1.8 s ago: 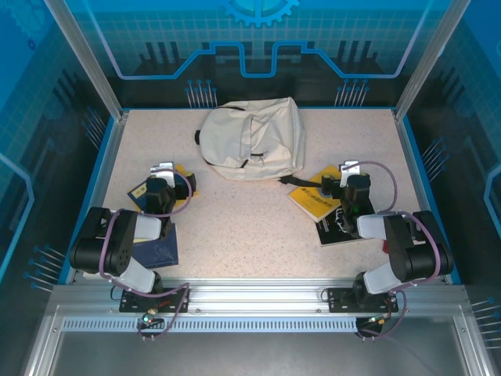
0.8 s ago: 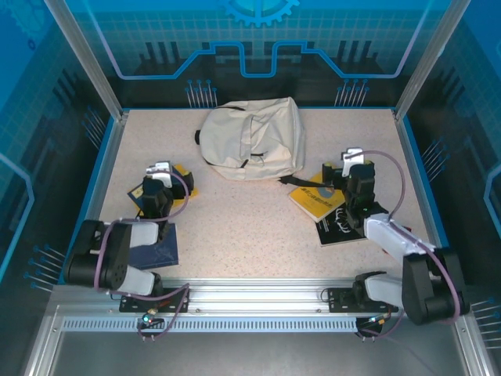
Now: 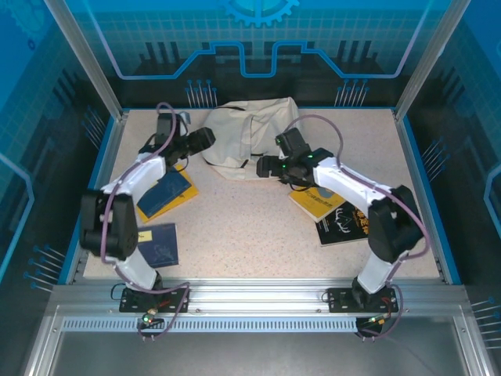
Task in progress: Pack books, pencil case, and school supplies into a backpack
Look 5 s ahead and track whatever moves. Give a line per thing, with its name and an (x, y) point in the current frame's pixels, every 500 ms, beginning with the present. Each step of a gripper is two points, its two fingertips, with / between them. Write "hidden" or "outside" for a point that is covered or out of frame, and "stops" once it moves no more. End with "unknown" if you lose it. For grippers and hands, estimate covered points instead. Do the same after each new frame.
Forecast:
cream backpack: (252, 139) (249, 139) (246, 145) (250, 150) (251, 150) (251, 150) (251, 150) (250, 150) (250, 150) (247, 148) (246, 147)
robot's left gripper: (190, 142)/(206, 133) (219, 152)/(230, 145) (222, 179)/(234, 173) (239, 187)/(252, 184) (267, 176)/(276, 175) (264, 170)/(274, 169) (265, 172)/(271, 172) (265, 173)/(265, 172) (263, 171)/(264, 171) (261, 176)/(262, 176) (240, 180)/(241, 180)
robot's right gripper: (263, 167)/(285, 170) (257, 168)/(275, 174) (275, 162)/(291, 170) (289, 163)/(304, 171) (296, 172)/(311, 181) (299, 173)/(313, 182) (299, 176)/(312, 185) (293, 177)/(304, 185) (280, 171)/(291, 181) (280, 177)/(285, 181) (287, 179)/(287, 179)

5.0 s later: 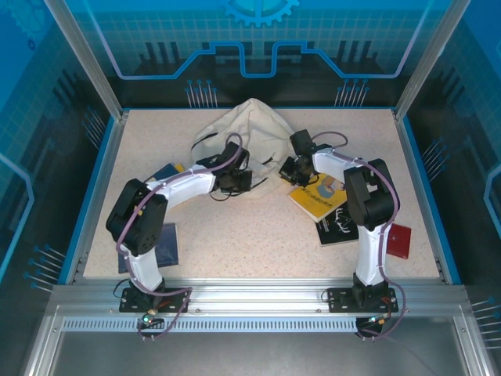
robot's left gripper: (241, 180)/(242, 180) (244, 185)/(245, 185) (247, 190)/(248, 190) (247, 190)/(248, 190) (240, 190)/(240, 190) (238, 188)/(239, 188) (232, 181)/(232, 181) (257, 194)/(269, 194) (259, 196)/(268, 195) (266, 185)/(274, 184) (265, 185)/(267, 185)
robot's right gripper: (287, 179)/(287, 179) (272, 174)/(283, 181) (258, 182)/(266, 189) (264, 190)/(264, 190) (276, 189)/(276, 189) (287, 180)/(287, 180) (298, 175)/(298, 175) (293, 175)/(293, 175) stops

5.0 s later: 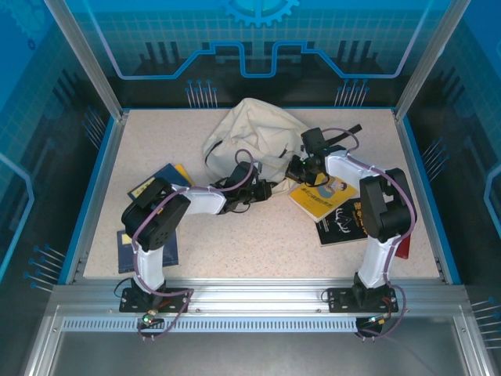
cream backpack: (255, 148) (256, 151) (258, 153) (259, 159) stops
yellow book with cartoon cover: (324, 193) (324, 193) (324, 193) (328, 193) (333, 193) (332, 193) (334, 193) (339, 193) stops
robot's left gripper: (265, 185)/(267, 185) (254, 193)/(255, 193) (245, 194)/(246, 194) (263, 198)/(264, 198) (263, 204)/(264, 204) (228, 191)/(229, 191) (259, 202)/(260, 202) (268, 207)/(268, 207) (246, 196)/(246, 196) (236, 189)/(236, 189) (241, 198)/(241, 198)
robot's right gripper: (290, 176)/(290, 176) (295, 180)/(295, 180) (304, 176)/(304, 176) (285, 180)/(299, 196) (280, 193)/(284, 198) (285, 181)/(286, 182) (295, 164)/(310, 176) (284, 188)/(296, 200) (288, 193)/(289, 194) (285, 187)/(286, 188) (281, 184)/(294, 196)

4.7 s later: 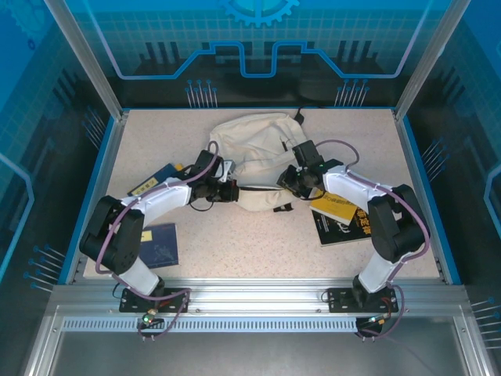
robot's left gripper: (233, 190)/(234, 190) (245, 203)/(246, 203) (238, 203)/(238, 203) (235, 200)/(235, 200) (223, 199)/(232, 197) (228, 199)/(240, 193) (236, 190)/(244, 184) (243, 190)/(243, 189) (250, 185)/(250, 184) (243, 183)/(243, 183) (230, 182)/(230, 182)
robot's right gripper: (282, 183)/(288, 188) (275, 187)/(287, 199) (276, 198)/(278, 200) (277, 195)/(278, 196) (280, 196)/(281, 197) (280, 196)/(280, 197) (280, 198)/(280, 199) (277, 199)/(283, 203) (262, 203)/(271, 209) (270, 205)/(271, 206) (268, 202)/(274, 206)

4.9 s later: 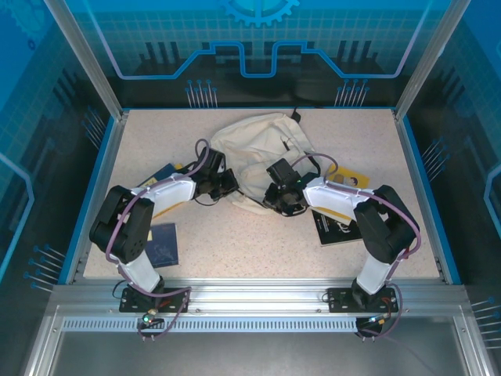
cream backpack: (263, 161) (265, 161) (265, 161) (254, 161) (249, 162) (241, 161) (238, 159) stops
yellow book with cartoon cover: (341, 193) (341, 193) (341, 193) (340, 193) (327, 188) (308, 188) (305, 187) (304, 187) (304, 187) (306, 186) (302, 182)
robot's left gripper: (231, 183)/(232, 183) (225, 176)/(239, 171) (250, 177)/(263, 175) (223, 179)/(236, 175) (222, 171)/(237, 166) (262, 177)/(276, 175) (285, 193)/(293, 193) (285, 193)/(292, 193) (285, 193)/(290, 193) (285, 193)/(293, 193) (257, 160)/(274, 154)
robot's right gripper: (270, 203)/(272, 205) (276, 180)/(294, 190) (325, 178)/(342, 189) (348, 192)/(363, 203) (339, 191)/(347, 194) (323, 192)/(331, 193) (320, 192)/(326, 195) (319, 193)/(325, 196) (319, 184)/(322, 186) (321, 185)/(321, 185) (321, 170)/(321, 170)

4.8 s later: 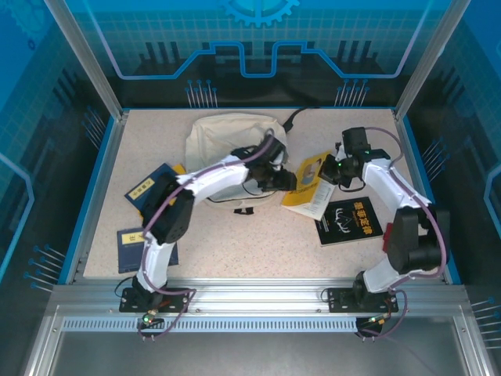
yellow book with cartoon cover: (308, 185) (291, 178) (277, 176) (275, 188) (276, 190) (274, 188) (270, 172) (253, 136) (247, 140) (254, 152) (288, 168)
robot's left gripper: (276, 183)/(290, 182) (247, 171)/(266, 160) (250, 183)/(263, 166) (246, 190)/(261, 174) (248, 188)/(260, 177) (257, 184)/(263, 178) (255, 164)/(258, 161) (236, 130)/(237, 127) (229, 136)/(229, 133) (225, 158)/(229, 142) (216, 179)/(230, 170)
robot's right gripper: (322, 175)/(322, 175) (308, 164)/(308, 164) (284, 159)/(284, 159) (287, 174)/(295, 179) (289, 188)/(299, 191) (285, 186)/(293, 190) (292, 170)/(307, 184) (274, 150)/(277, 171) (260, 147)/(259, 162) (263, 161)/(264, 164) (295, 177)/(297, 179)

